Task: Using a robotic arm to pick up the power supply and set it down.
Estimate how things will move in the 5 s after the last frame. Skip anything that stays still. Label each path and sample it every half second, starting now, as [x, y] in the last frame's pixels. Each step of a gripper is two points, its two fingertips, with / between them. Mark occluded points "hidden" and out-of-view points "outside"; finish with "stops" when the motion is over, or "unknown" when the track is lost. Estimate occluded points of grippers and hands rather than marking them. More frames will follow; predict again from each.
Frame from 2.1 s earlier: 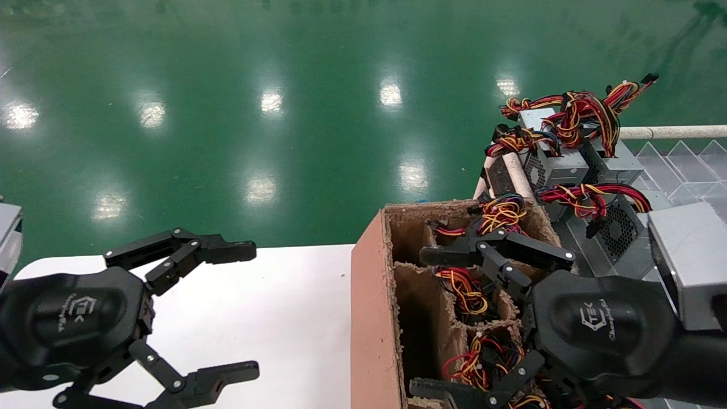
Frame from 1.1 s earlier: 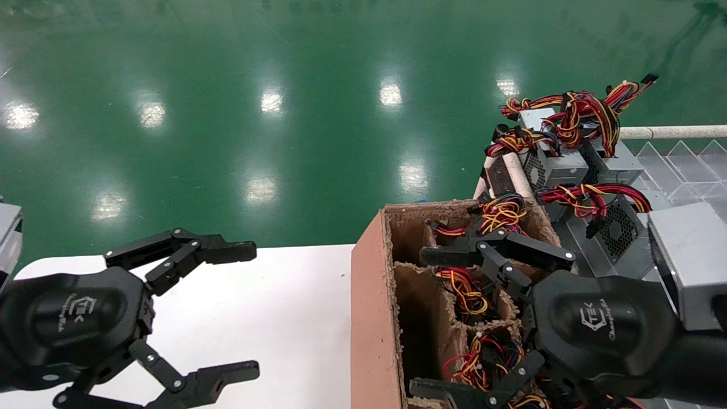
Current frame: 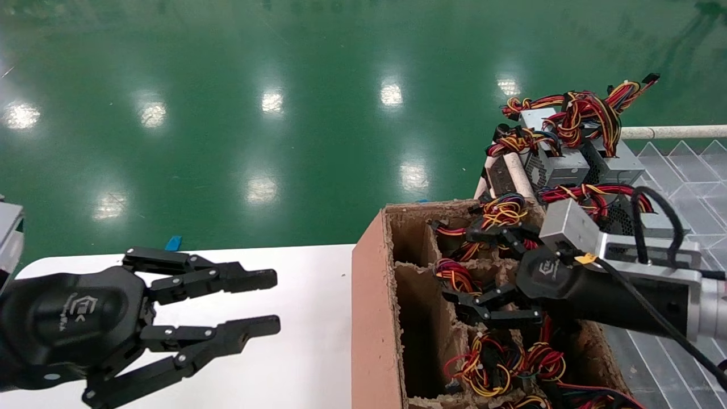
grey power supply with coloured cables: [474, 322] [474, 322] [474, 321] [474, 319] [483, 278] [535, 201] [633, 176] [663, 238] [639, 241] [620, 233] [610, 227]
robot's left gripper: [274, 332]/[272, 278] [277, 311]/[277, 296] stops
robot's right gripper: [456, 291]/[475, 244] [458, 293]/[474, 257] [460, 285]/[468, 268] [467, 278]/[469, 273] [489, 216]/[490, 213] [601, 79]/[603, 75] outside outside [706, 148]/[708, 146] [653, 128]/[655, 126] [628, 126]/[630, 124]

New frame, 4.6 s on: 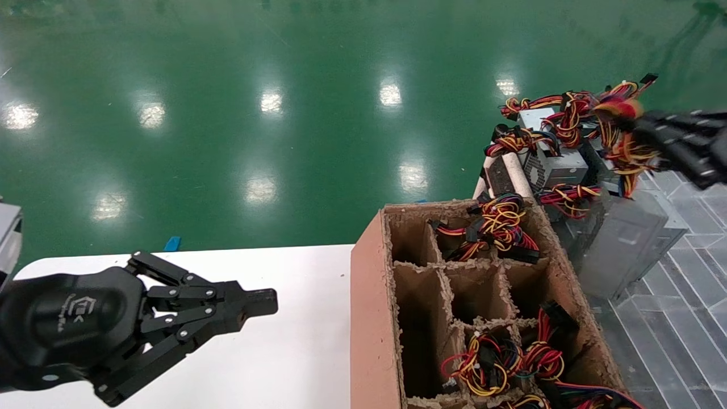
grey power supply with coloured cables: [617, 231] [608, 227] [599, 222] [595, 238] stops
robot's left gripper: [278, 306]/[277, 301] [278, 306]/[277, 301] [278, 306]/[277, 301] [278, 306]/[277, 301] [278, 306]/[277, 301] [278, 306]/[277, 301] [278, 306]/[277, 301] [277, 309]/[277, 298] [275, 327]/[274, 282] [265, 355]/[263, 262] [257, 368]/[256, 254]
robot's right gripper: [640, 129]/[643, 126] [628, 127]/[631, 125] [618, 127]/[620, 125] [619, 173]/[620, 171] [627, 162]/[631, 157] [607, 146]/[623, 125] [555, 186]/[581, 141] [509, 235]/[532, 173] [469, 290]/[484, 215] [437, 363]/[443, 264] [432, 383]/[435, 277]

